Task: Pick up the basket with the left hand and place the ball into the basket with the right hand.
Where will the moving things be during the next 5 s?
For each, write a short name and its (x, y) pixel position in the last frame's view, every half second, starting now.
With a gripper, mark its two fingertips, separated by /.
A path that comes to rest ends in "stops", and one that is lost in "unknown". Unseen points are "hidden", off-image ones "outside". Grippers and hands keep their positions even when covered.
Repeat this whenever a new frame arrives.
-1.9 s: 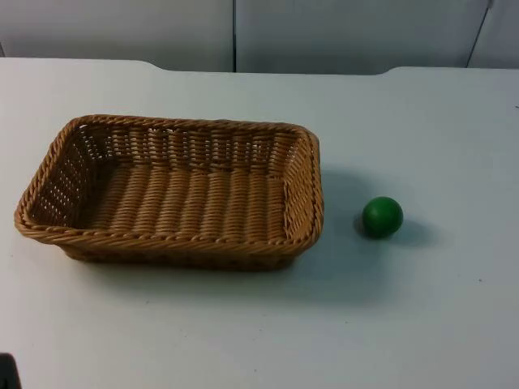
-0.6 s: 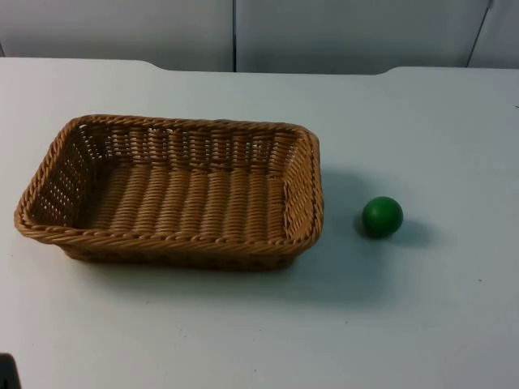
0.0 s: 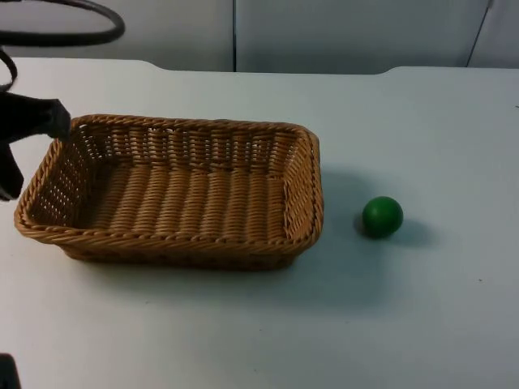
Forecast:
brown wicker basket: (171, 192) (171, 192) (171, 192) (172, 193) (172, 193) (167, 170) (161, 130) (148, 114) (131, 116) (131, 131) (132, 146)
left gripper: (62, 135)/(11, 197) (76, 140)/(38, 182) (91, 146)/(65, 166) (89, 183)/(64, 203) (81, 195)/(58, 211) (68, 158)/(48, 175) (48, 115)/(32, 135) (22, 105)/(12, 125) (2, 116)/(0, 135) (2, 136)/(0, 156) (4, 152)/(0, 173)

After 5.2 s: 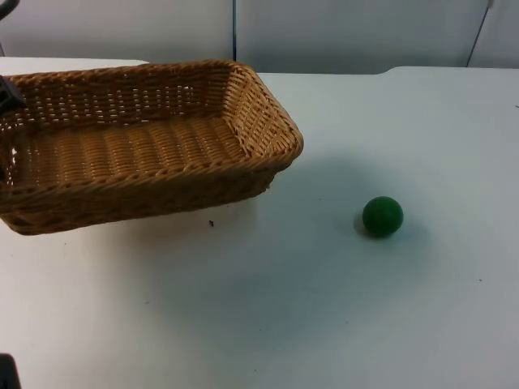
right gripper: outside outside outside outside outside (384, 197)/(414, 191) (365, 199)/(392, 201) (346, 201)/(371, 211) (334, 203)/(358, 216) (116, 66)/(141, 84) (95, 109)/(132, 116)

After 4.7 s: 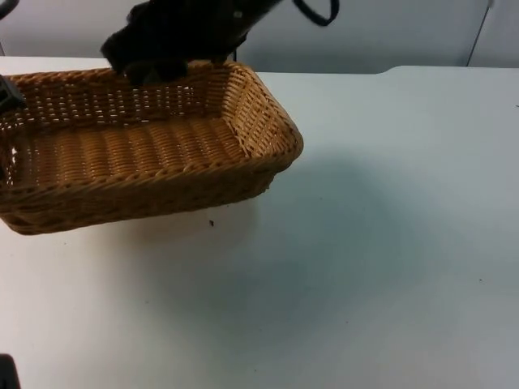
brown wicker basket: (132, 146) (132, 146) (132, 146) (132, 147) (132, 149) (132, 149) (132, 155) (137, 184) (144, 206) (145, 210) (145, 210)
green ball: hidden hidden (119, 113) (124, 121) (130, 129) (133, 134) (136, 142) (146, 172) (152, 198) (154, 205) (151, 206)
left gripper: (4, 152)/(0, 173) (4, 152)/(0, 173) (4, 152)/(0, 173) (4, 153)/(0, 173) (4, 154)/(0, 174) (4, 154)/(0, 174) (7, 158)/(0, 178) (18, 182)/(5, 201) (38, 147)/(27, 181) outside outside
right gripper: (116, 66)/(141, 84) (81, 138)/(126, 138) (72, 122)/(129, 114) outside outside outside outside outside outside outside outside

